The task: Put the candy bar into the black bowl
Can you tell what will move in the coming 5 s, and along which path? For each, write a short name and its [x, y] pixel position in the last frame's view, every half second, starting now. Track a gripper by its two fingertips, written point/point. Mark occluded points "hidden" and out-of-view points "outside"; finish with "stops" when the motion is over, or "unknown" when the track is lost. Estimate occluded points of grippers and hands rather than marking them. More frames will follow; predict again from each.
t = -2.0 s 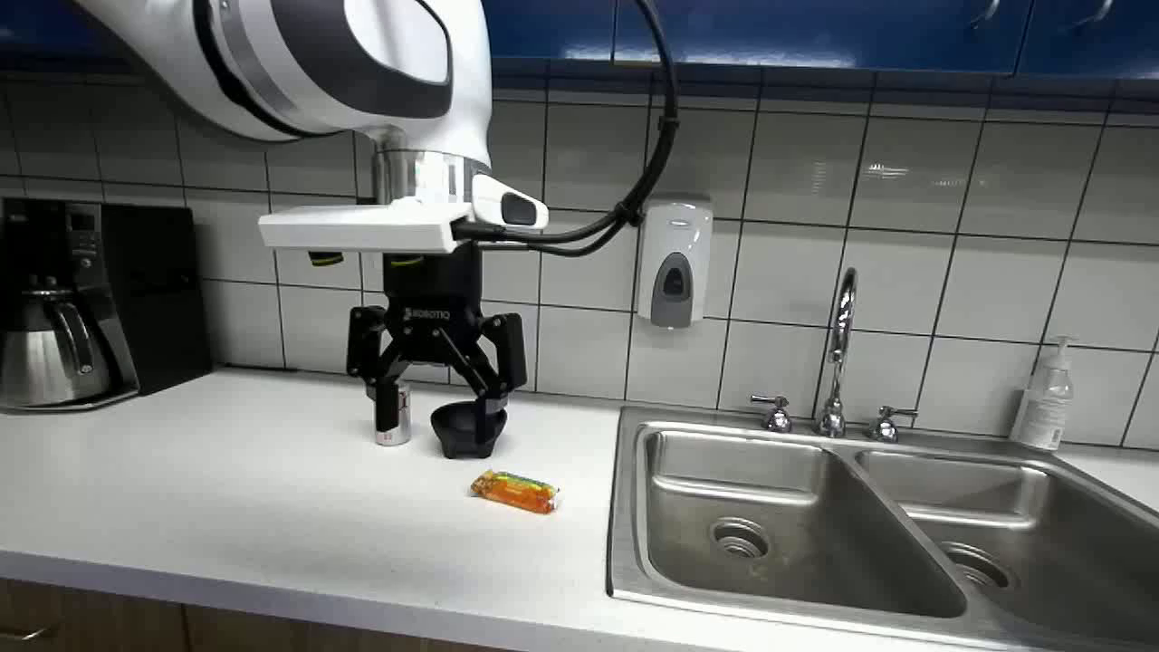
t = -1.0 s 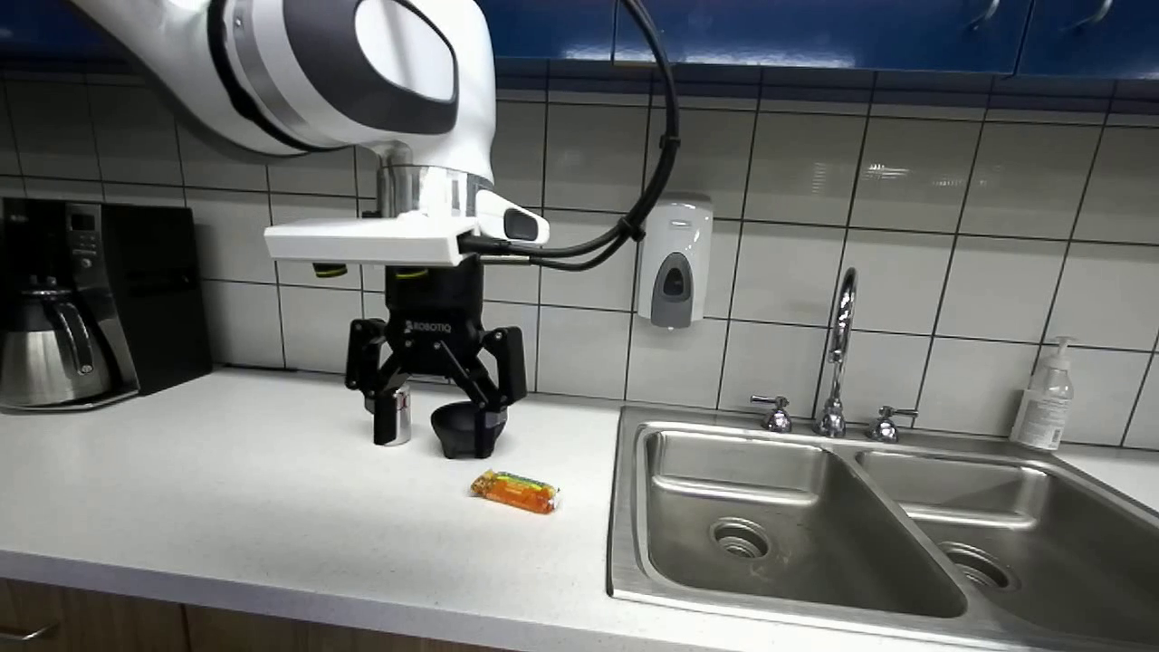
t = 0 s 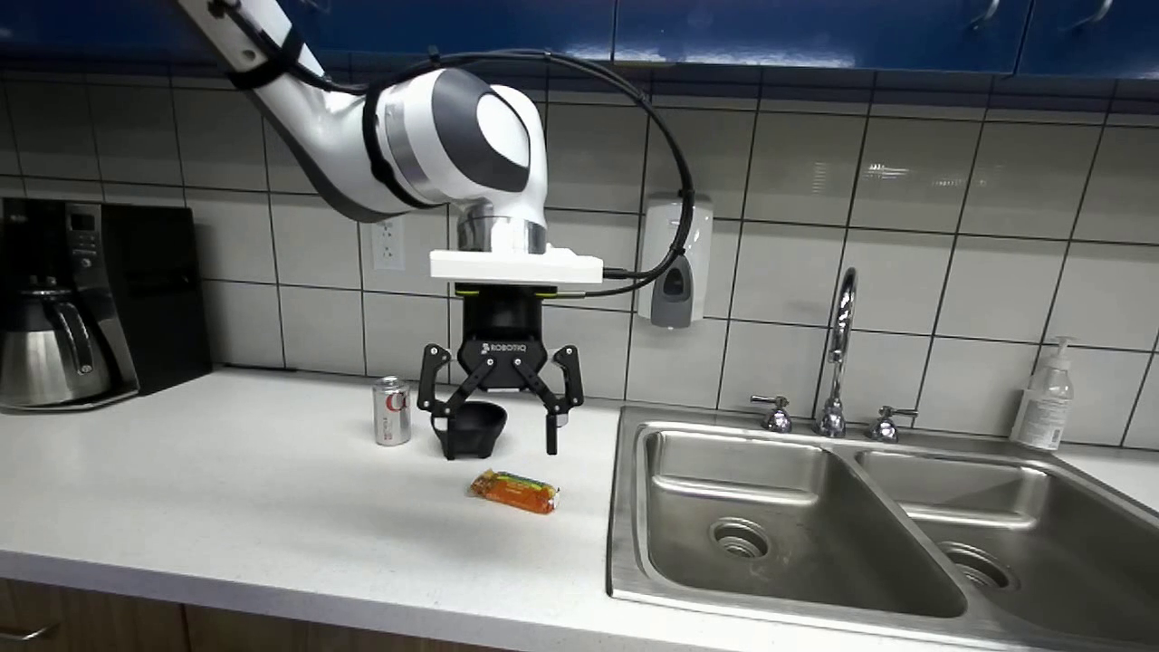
gripper: [546, 456]/[454, 461] [551, 471]/[470, 479] [545, 471]/[479, 482] [555, 458]/[505, 472] [543, 464]/[502, 478] [539, 470]/[503, 483] [545, 480]/[514, 493] [545, 479]/[517, 492] [545, 485]/[519, 497] [541, 495]/[529, 501] [544, 495]/[532, 501]

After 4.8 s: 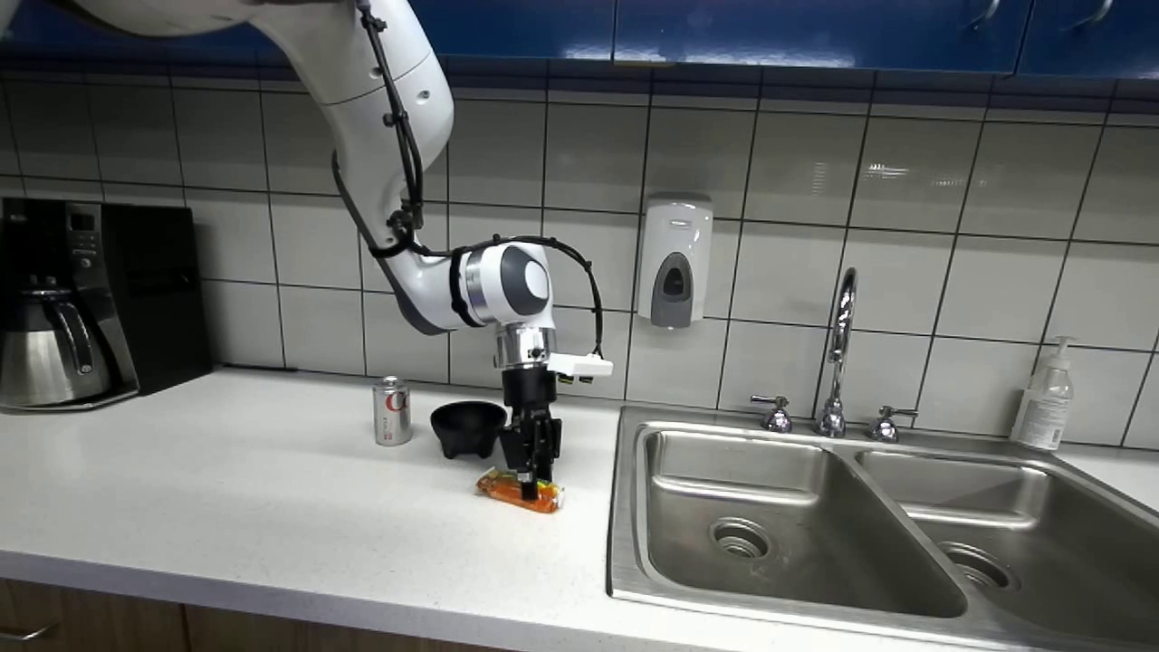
orange candy bar: [520, 491] [518, 481] [503, 453] [486, 424] [469, 416] [464, 410] [465, 406] [469, 404] [471, 407] [472, 416] [473, 420]
gripper: [544, 496]/[532, 502] [543, 485]/[531, 492] [531, 457]/[519, 465] [513, 427]/[499, 436] [498, 417]/[479, 425] [479, 414]/[456, 420] [481, 410]/[456, 413] [484, 409]/[459, 411] [484, 413]/[460, 414] [489, 414]/[456, 415] [502, 408]/[448, 409]

